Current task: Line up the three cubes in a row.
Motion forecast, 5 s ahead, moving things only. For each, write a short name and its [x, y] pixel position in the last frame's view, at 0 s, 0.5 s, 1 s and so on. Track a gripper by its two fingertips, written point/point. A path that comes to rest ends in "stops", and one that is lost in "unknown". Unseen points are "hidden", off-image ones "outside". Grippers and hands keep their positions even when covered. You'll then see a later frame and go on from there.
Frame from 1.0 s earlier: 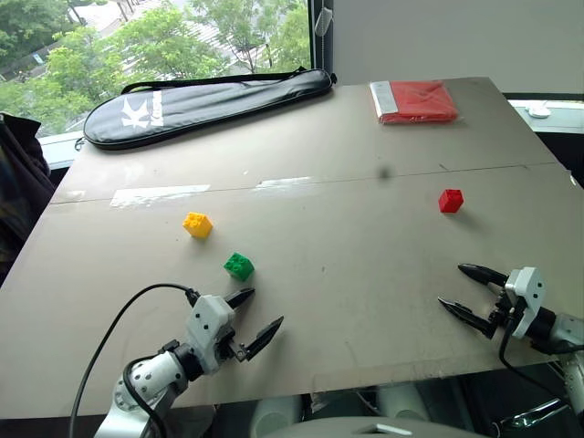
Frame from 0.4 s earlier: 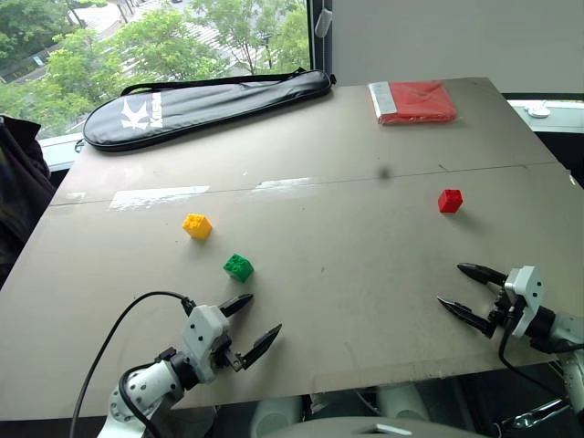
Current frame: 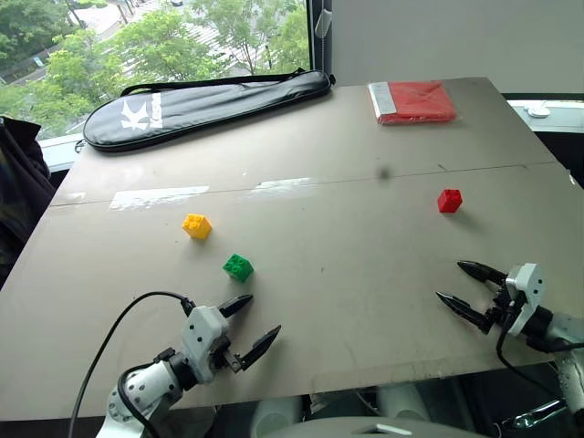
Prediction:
red cube: [450, 201] [459, 200] [456, 198] [431, 228] [409, 245] stops
left gripper: [253, 296]/[281, 325] [287, 269]/[309, 306] [310, 237]/[330, 280] [312, 245]/[329, 291] [316, 251]/[331, 296] [312, 256]/[327, 301] [308, 255]/[324, 300] [301, 257]/[318, 299] [267, 252]/[294, 284] [220, 238]/[261, 255] [230, 243]/[264, 260]
right gripper: [435, 292]/[457, 263] [442, 192]/[480, 184] [442, 193]/[466, 191] [418, 226]/[443, 221] [393, 242]/[421, 237] [384, 245]/[424, 239] [380, 253]/[423, 245] [385, 254]/[426, 245] [401, 258]/[436, 242] [402, 277]/[428, 245] [402, 299]/[421, 258]

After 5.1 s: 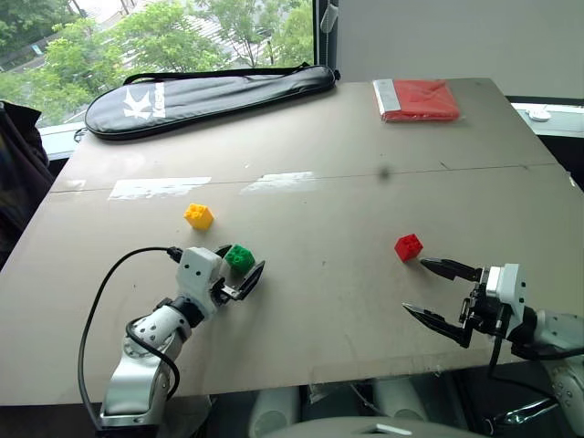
green cube: [240, 258] [287, 245] [372, 257] [381, 254] [380, 254] [376, 254] [381, 254] stops
yellow cube: [198, 216] [209, 212] [206, 213] [208, 213] [206, 213] [201, 216] [206, 213] [207, 212] [226, 216] [305, 241] [340, 254]
left gripper: [232, 245]/[265, 261] [289, 239]/[304, 253] [375, 248]/[384, 269] [384, 244]/[393, 267] [377, 239]/[388, 270] [335, 238]/[350, 269] [240, 242]/[271, 259] [183, 214]/[221, 218] [219, 209]/[243, 213] [312, 233]/[320, 250] [352, 248]/[352, 268]
right gripper: [402, 304]/[420, 261] [411, 302]/[432, 261] [433, 298]/[458, 263] [437, 295]/[464, 262] [437, 295]/[464, 261] [435, 295]/[461, 261] [426, 295]/[447, 256] [418, 289]/[436, 248] [418, 289]/[436, 249] [422, 298]/[442, 259] [427, 305]/[449, 267]

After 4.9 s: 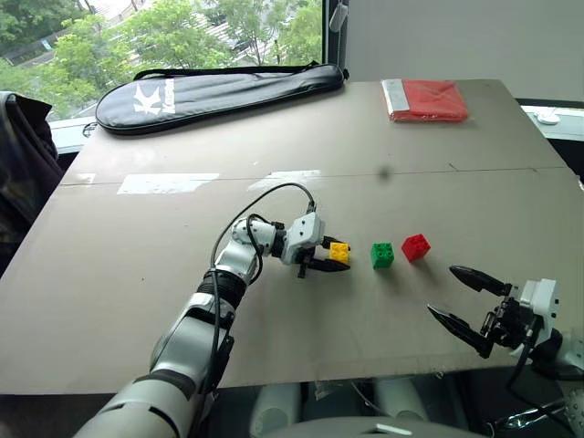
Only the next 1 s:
left gripper: [350, 247]/[350, 267] [358, 250]/[359, 269] [359, 239]/[360, 279]

